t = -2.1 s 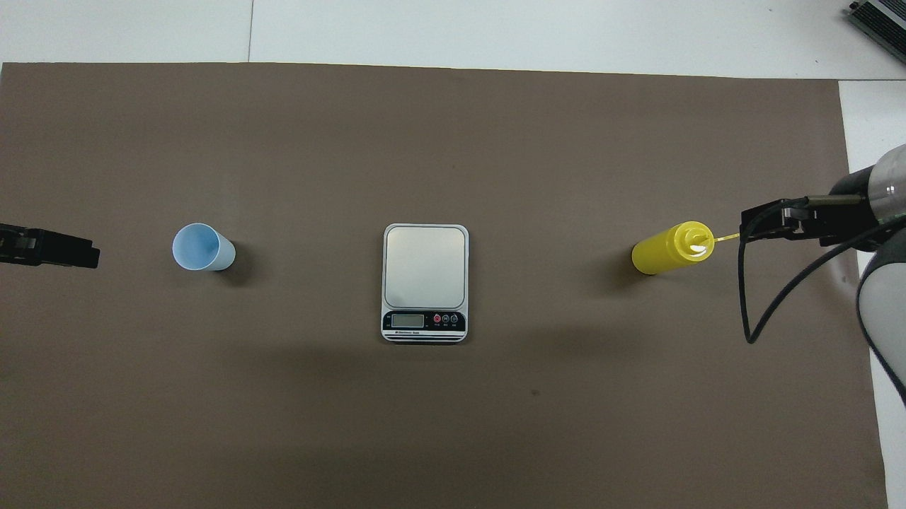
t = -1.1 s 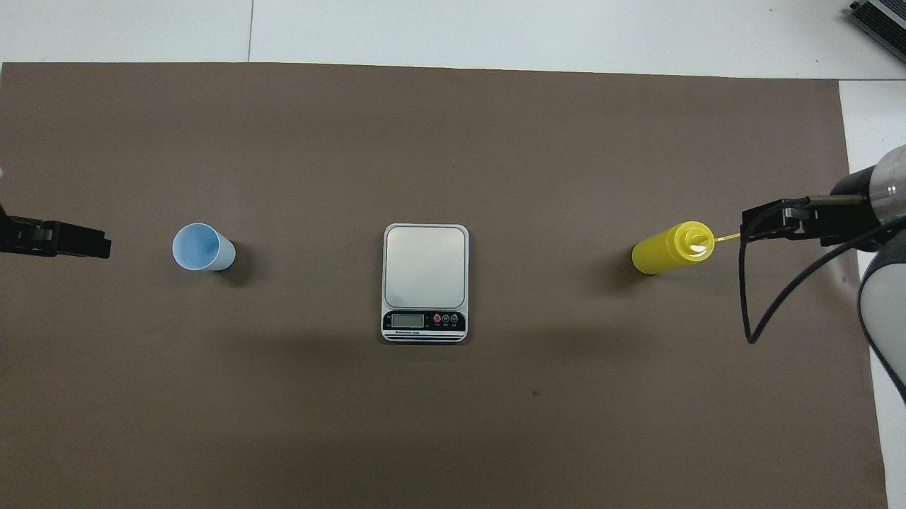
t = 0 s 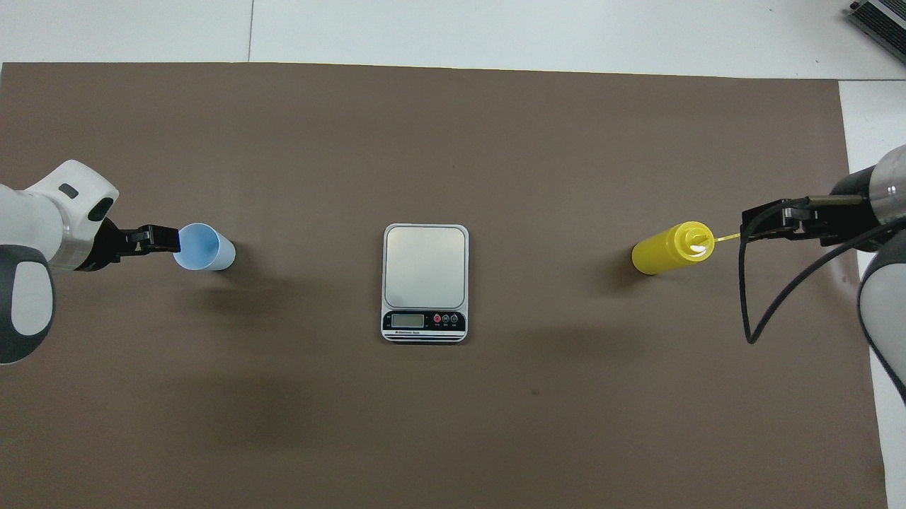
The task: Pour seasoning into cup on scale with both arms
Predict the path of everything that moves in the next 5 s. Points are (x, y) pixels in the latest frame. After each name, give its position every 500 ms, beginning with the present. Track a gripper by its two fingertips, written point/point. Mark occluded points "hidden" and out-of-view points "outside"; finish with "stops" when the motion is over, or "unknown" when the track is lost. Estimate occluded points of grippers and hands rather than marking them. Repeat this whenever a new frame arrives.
light blue cup: (202, 247) (202, 247) (202, 247) (202, 247) (202, 246) (215, 208) (317, 222) (403, 249) (422, 263) stops
robot's left gripper: (170, 242)/(113, 253) (184, 245)/(133, 261) (198, 246)/(150, 263) (197, 251)/(172, 259) (178, 238)/(177, 239) (191, 210)/(189, 211) (310, 226)/(308, 227) (387, 250)/(385, 250) (403, 260)/(401, 260) (407, 264)/(405, 264) (409, 253)/(390, 255)

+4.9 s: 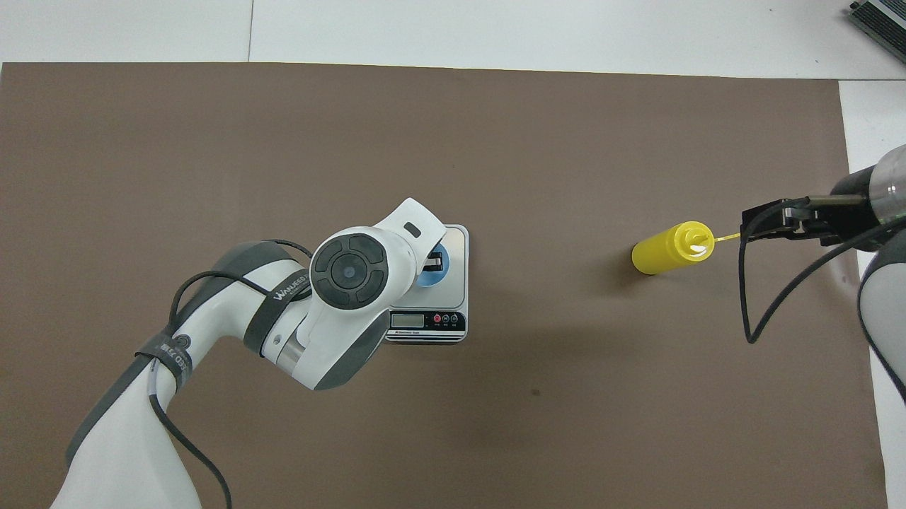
robot's left gripper: (409, 257)/(395, 258) (372, 211)/(312, 217) (291, 201)/(224, 201) (180, 219)/(107, 211) (132, 228)/(54, 218) (127, 236)/(49, 229) (123, 238)/(44, 237) stops
robot's right gripper: (822, 235)/(748, 231) (822, 235)/(748, 231) (822, 235)/(748, 231) (822, 235)/(748, 231) (822, 235)/(748, 232) (822, 235)/(748, 232) (822, 235)/(748, 232) (822, 235)/(748, 232) (842, 227)/(769, 214) (864, 195)/(803, 162) (856, 184)/(812, 144)

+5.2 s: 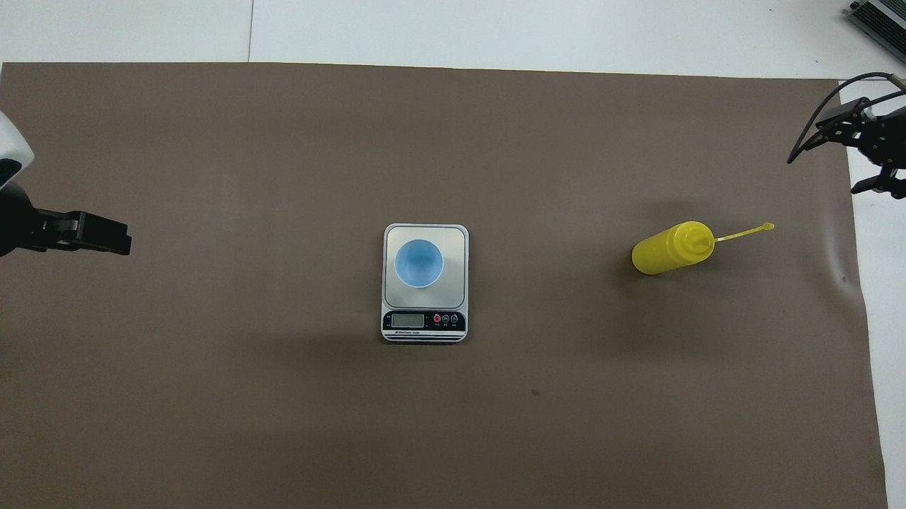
yellow squeeze bottle: (674, 247) (674, 247) (674, 247) (674, 247) (674, 247) (673, 247) (670, 246) (650, 218) (598, 206) (543, 198) (524, 196)
robot's right gripper: (847, 190)/(808, 150) (795, 223)/(763, 183) (763, 256)/(736, 214) (739, 272)/(716, 225) (719, 272)/(701, 223) (696, 268)/(684, 219) (665, 267)/(656, 226) (638, 234)/(637, 202) (577, 211)/(579, 183) (524, 213)/(524, 183) (497, 214)/(493, 184)

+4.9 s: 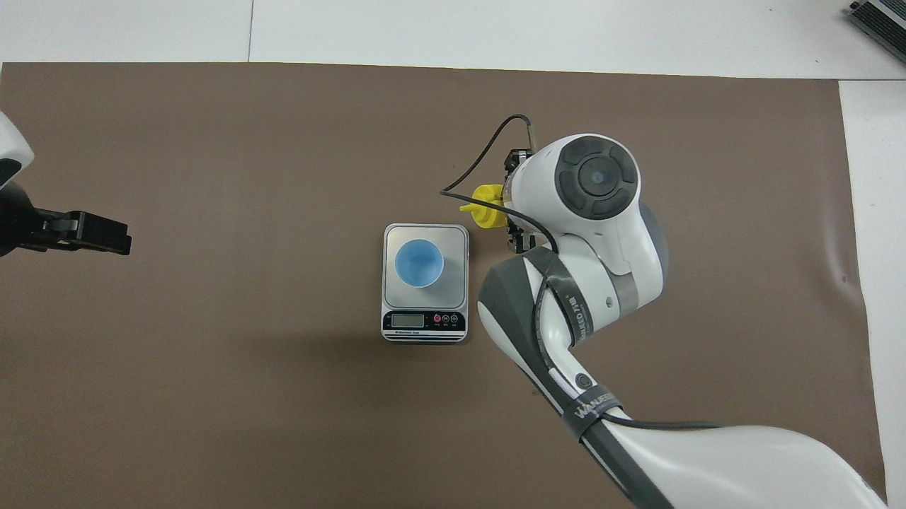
yellow squeeze bottle: (527, 198) (503, 183) (501, 179) (497, 183) (501, 181) (493, 186) (487, 190) (515, 177) (532, 180) (540, 182) (568, 170)
robot's right gripper: (499, 216)/(495, 185) (491, 200)/(483, 170) (487, 202)/(473, 175) (496, 197)/(476, 175) (484, 210)/(462, 188) (485, 201)/(463, 181) (487, 194)/(467, 172) (514, 190)/(505, 161) (514, 201)/(513, 170) (522, 196)/(526, 165) (551, 181)/(560, 151)

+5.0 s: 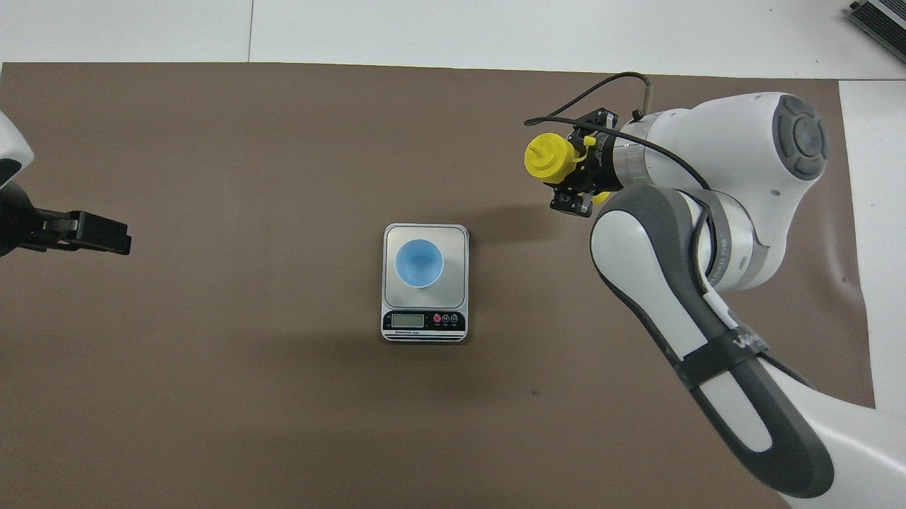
yellow squeeze bottle: (569, 170) (592, 166) (641, 193) (669, 214) (674, 228) (674, 241) (667, 245) (673, 246) (680, 247) stops
robot's right gripper: (552, 181)/(561, 151) (597, 187)/(604, 159) (636, 206)/(642, 179) (655, 236)/(659, 207) (658, 250)/(661, 222) (659, 266)/(661, 222) (670, 262)/(676, 209) (695, 264)/(699, 211) (719, 274)/(716, 220) (740, 278)/(727, 226) (779, 286)/(754, 234)

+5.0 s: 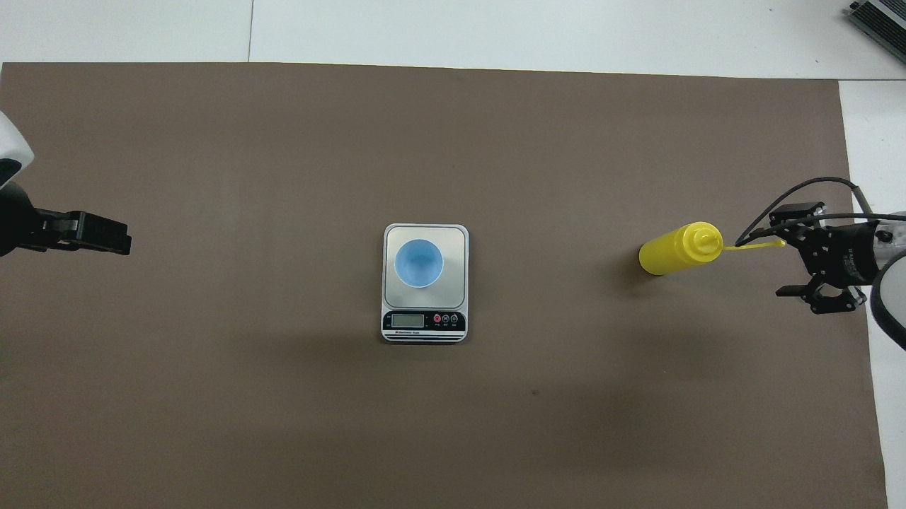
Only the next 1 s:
robot's right gripper: (781, 286)/(756, 234) (810, 295)/(766, 254) (808, 270)/(747, 240)

